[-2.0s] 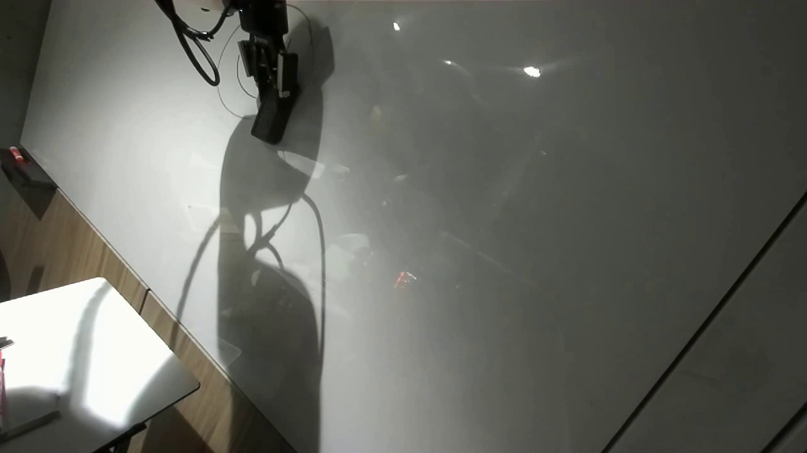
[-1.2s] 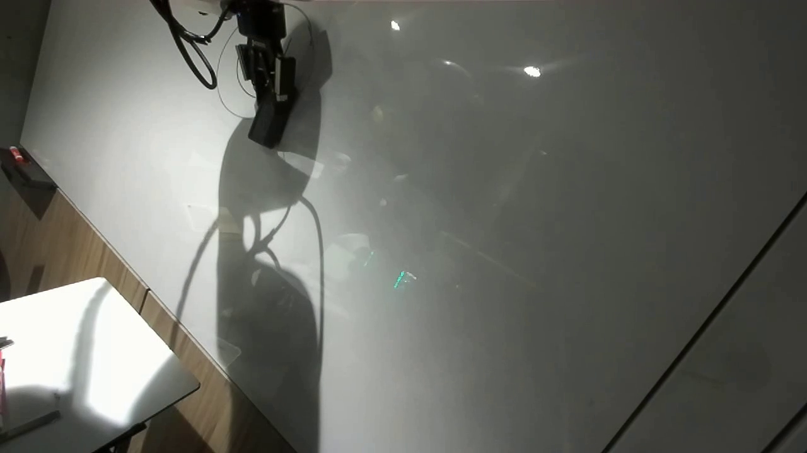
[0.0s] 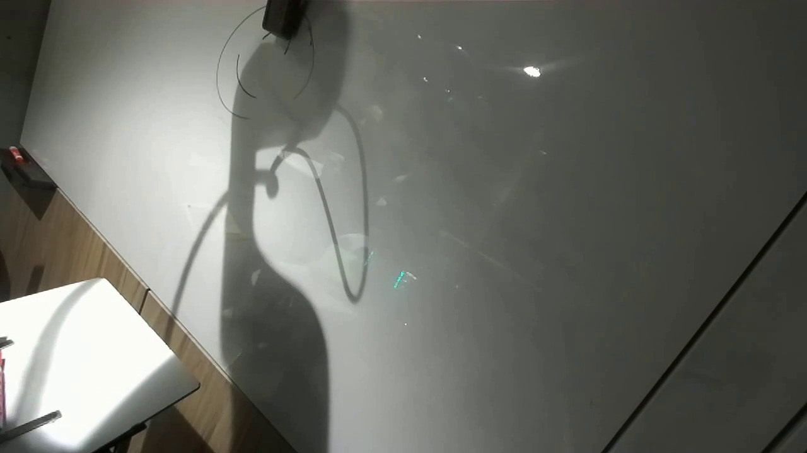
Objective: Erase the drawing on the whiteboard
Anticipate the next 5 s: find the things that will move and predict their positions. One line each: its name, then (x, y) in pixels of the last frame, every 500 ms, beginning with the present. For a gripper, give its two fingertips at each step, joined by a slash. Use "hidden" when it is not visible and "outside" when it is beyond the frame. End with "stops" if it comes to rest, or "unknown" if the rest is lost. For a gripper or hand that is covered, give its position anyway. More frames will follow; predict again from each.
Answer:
black whiteboard eraser: (288, 10) (283, 31) (299, 44) (305, 61) (290, 73) (285, 85) (288, 99) (293, 111) (285, 109) (241, 99) (221, 88)
gripper: outside (293, 27)/(275, 20) (309, 41)/(291, 34) (316, 59)/(299, 50) (299, 74)/(283, 64) (294, 84)/(278, 74) (298, 100)/(282, 90) (305, 113)/(289, 103) (293, 111)/(277, 101) (247, 100)/(231, 90) (229, 88)/(214, 79)

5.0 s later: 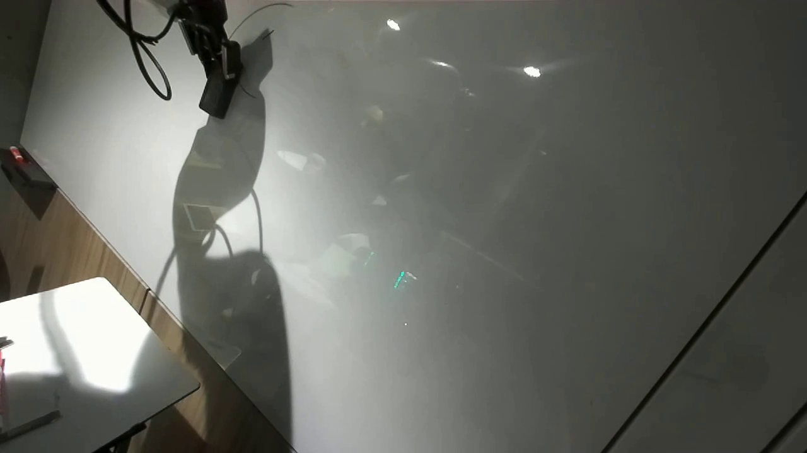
black whiteboard eraser: (221, 88) (220, 63) (226, 50) (228, 47) (227, 47) (222, 48) (219, 54) (225, 74) (241, 94) (266, 103) (280, 86)
gripper: (229, 88)/(214, 79) (230, 58)/(214, 49) (236, 49)/(221, 41) (239, 46)/(223, 38) (237, 45)/(221, 38) (228, 46)/(212, 40) (229, 51)/(213, 46) (234, 74)/(218, 70) (249, 91)/(234, 88) (277, 112)/(262, 109) (298, 68)/(283, 61)

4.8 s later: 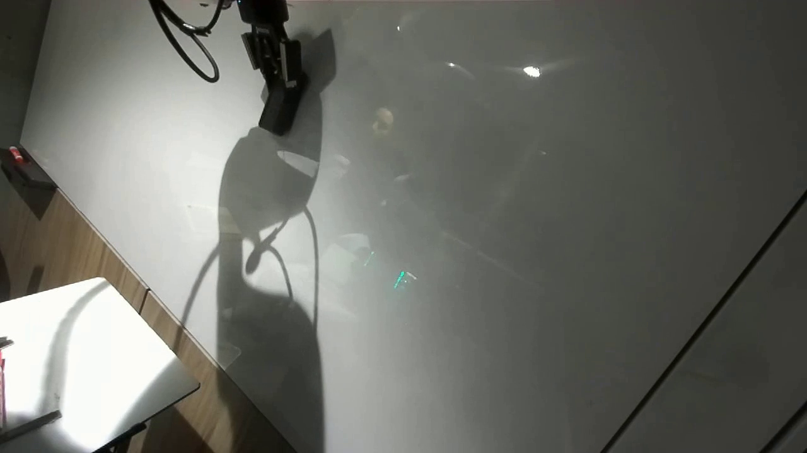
black whiteboard eraser: (282, 102) (276, 62) (270, 21) (245, 9) (228, 2) (228, 3) (246, 6) (274, 15) (268, 57) (228, 123) (180, 193)
gripper: (292, 100)/(277, 95) (299, 23)/(283, 15) (281, 16)/(264, 8) (261, 6)/outside outside outside outside (288, 8)/(273, 2) (313, 29)/(298, 24) (270, 95)/(254, 88) (177, 209)/(158, 199)

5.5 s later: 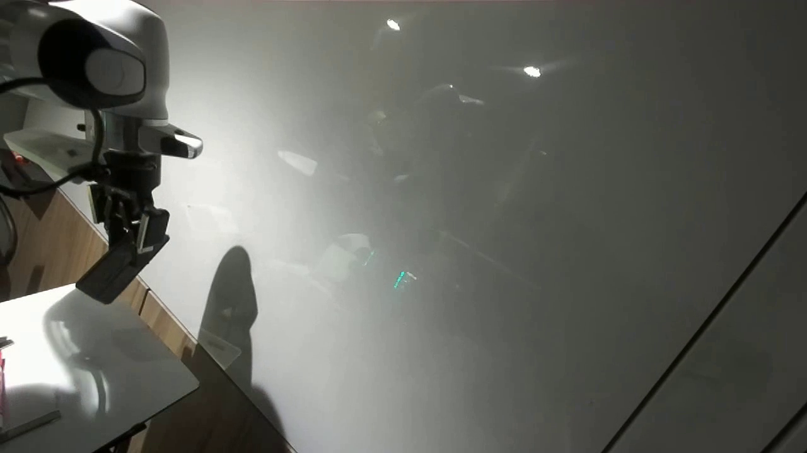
black whiteboard eraser: (122, 266) (104, 310) (118, 319) (139, 319) (153, 321) (148, 313) (138, 277) (142, 274) (136, 289) (131, 301) (127, 314)
gripper: (141, 264)/(120, 252) (124, 308)/(102, 296) (135, 317)/(116, 304) (154, 321)/(133, 305) (161, 326)/(144, 313) (155, 319)/(139, 305) (140, 278)/(120, 264) (154, 275)/(134, 261) (138, 301)/(117, 287) (135, 321)/(112, 306) (135, 321)/(112, 307)

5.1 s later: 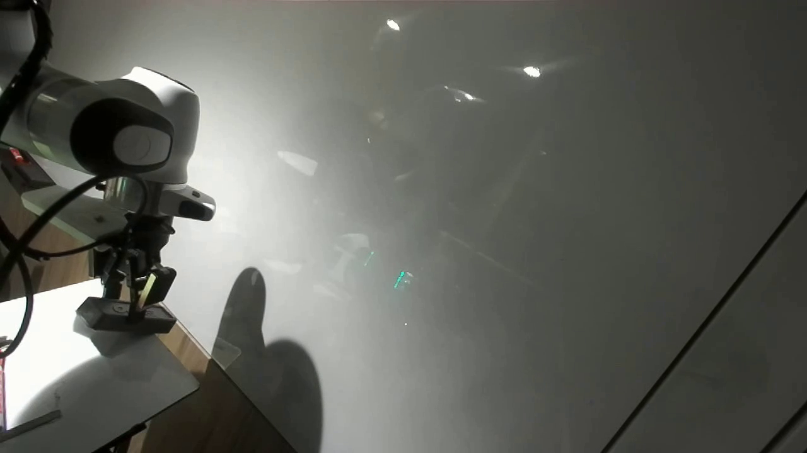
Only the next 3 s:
black whiteboard eraser: (126, 316) (114, 327) (102, 337) stops
gripper: (135, 321)/(112, 308) (129, 326)/(97, 309) (125, 332)/(81, 309) (137, 311)/(93, 288) (143, 260)/(89, 239) stops

